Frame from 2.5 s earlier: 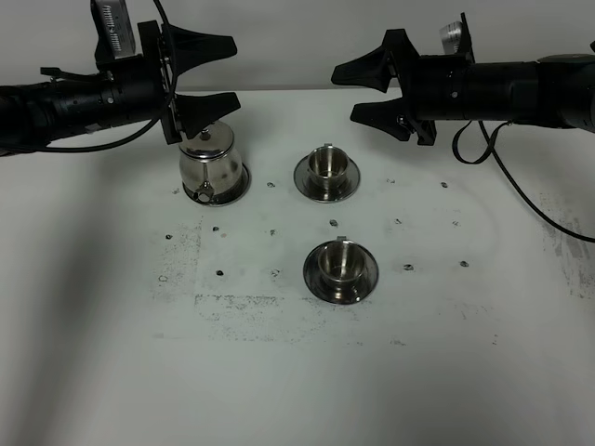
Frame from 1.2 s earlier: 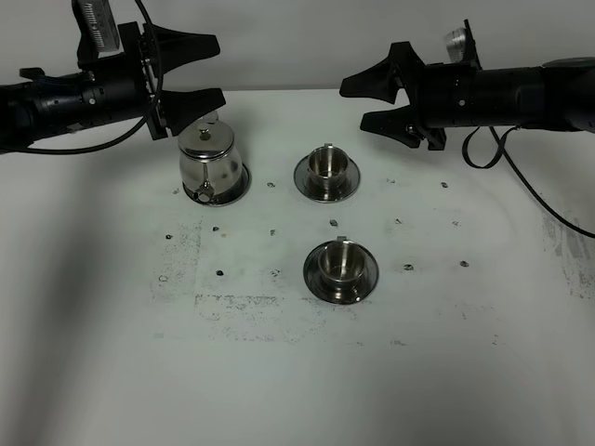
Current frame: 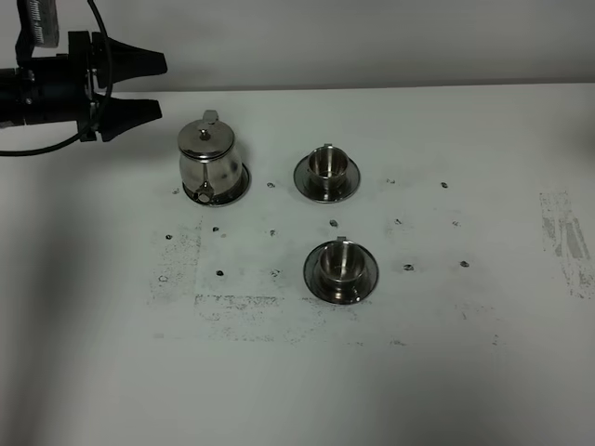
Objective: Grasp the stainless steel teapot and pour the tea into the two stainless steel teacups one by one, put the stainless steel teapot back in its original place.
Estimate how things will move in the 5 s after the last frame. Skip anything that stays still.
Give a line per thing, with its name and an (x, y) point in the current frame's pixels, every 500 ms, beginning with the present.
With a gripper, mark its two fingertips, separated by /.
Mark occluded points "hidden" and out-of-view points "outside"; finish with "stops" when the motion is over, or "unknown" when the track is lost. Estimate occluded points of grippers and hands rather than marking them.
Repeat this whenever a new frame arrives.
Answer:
left gripper: (165, 63)/(160, 110) (167, 79)/(157, 118) (168, 85)/(157, 122) (168, 86)/(157, 123) (168, 86)/(156, 123) (168, 86)/(156, 123) (168, 87)/(156, 123) (168, 90)/(155, 126) (168, 91)/(156, 127) (169, 93)/(157, 128) (168, 90)/(155, 124)

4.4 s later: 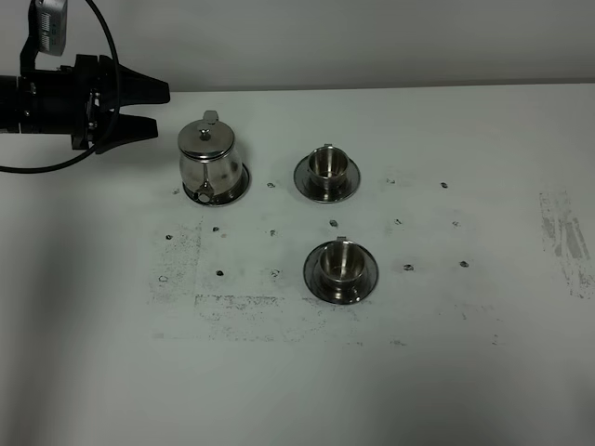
left gripper: (169, 93)/(157, 128) (169, 93)/(157, 128) (152, 53)/(127, 77) (199, 52)/(177, 60) (241, 82)/(221, 100) (261, 77)/(240, 95) (259, 80)/(238, 95) (251, 92)/(230, 104) (236, 107)/(220, 113) (221, 121)/(210, 122) (210, 130)/(203, 127)

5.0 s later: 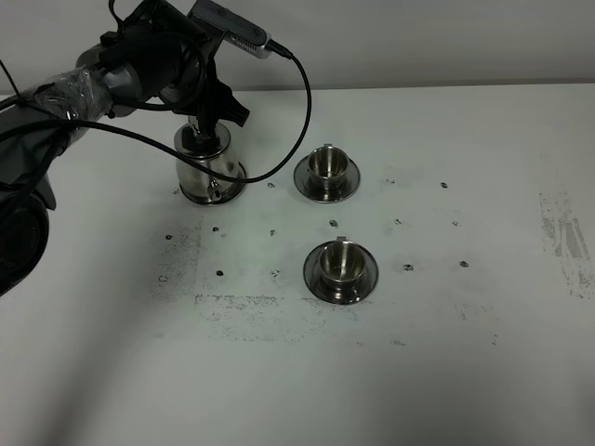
left gripper: (210, 130)/(203, 127) (201, 135)/(194, 130) (177, 121)/(170, 117) (142, 98)/(132, 100) (168, 83)/(159, 96) (176, 100)/(166, 116) (166, 116)/(157, 131) (174, 113)/(166, 128) (181, 115)/(172, 130) (180, 122)/(172, 135) (177, 128)/(168, 140)

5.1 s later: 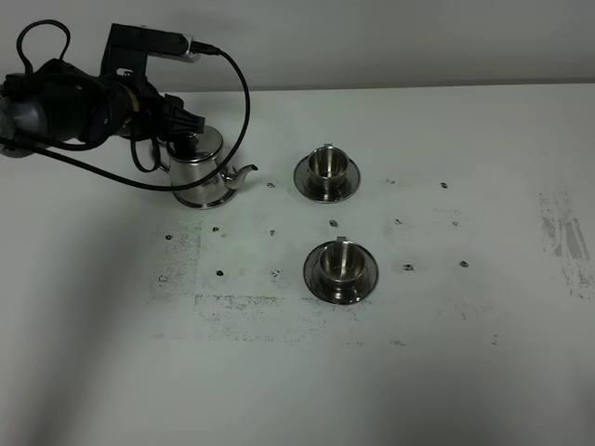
left gripper: (177, 129)/(167, 141) (164, 146)/(156, 158) (156, 157)/(146, 169) (155, 168)/(143, 182) (155, 180)/(142, 196) (154, 179)/(140, 199) (158, 175)/(141, 197) (162, 186)/(143, 210) (157, 196)/(138, 219) (151, 210)/(129, 232) (172, 192)/(153, 213)

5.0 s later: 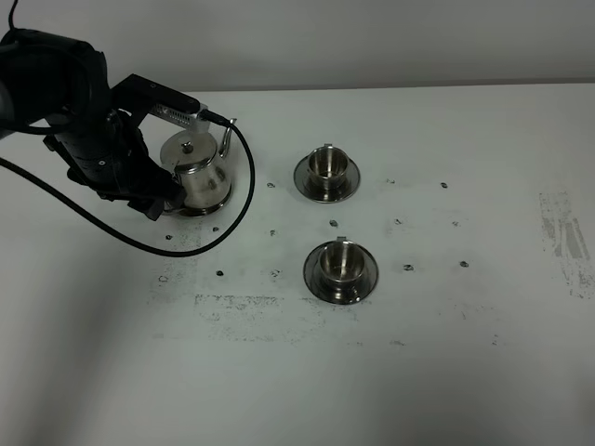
stainless steel teapot: (195, 172) (195, 172) (195, 172) (195, 172) (195, 172) (195, 172) (195, 172) (195, 172) (196, 171) (202, 168) (205, 164)
left gripper: (172, 192)/(153, 213) (181, 188)/(163, 209) (195, 183)/(177, 204) (196, 183)/(178, 204) (199, 184)/(181, 205) (200, 185)/(183, 205) (199, 185)/(184, 204) (197, 185)/(184, 202) (193, 184)/(183, 200) (189, 185)/(182, 195) (189, 179)/(183, 189)

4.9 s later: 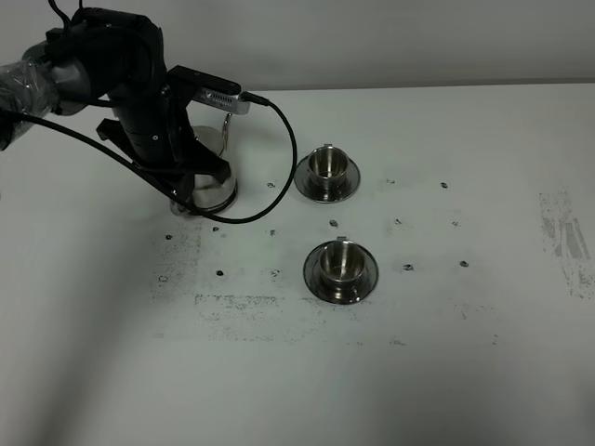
stainless steel teapot: (205, 167) (208, 145) (220, 126) (239, 121) (250, 124) (266, 119) (264, 121) (257, 119) (261, 117) (265, 115) (264, 112)
left gripper: (191, 183)/(184, 193) (184, 158)/(177, 165) (186, 134)/(181, 141) (202, 120)/(197, 128) (214, 116)/(209, 123) (230, 106)/(225, 114) (231, 101)/(226, 109) (227, 95)/(223, 103) (233, 91)/(228, 98) (239, 86)/(234, 94) (239, 83)/(234, 90)

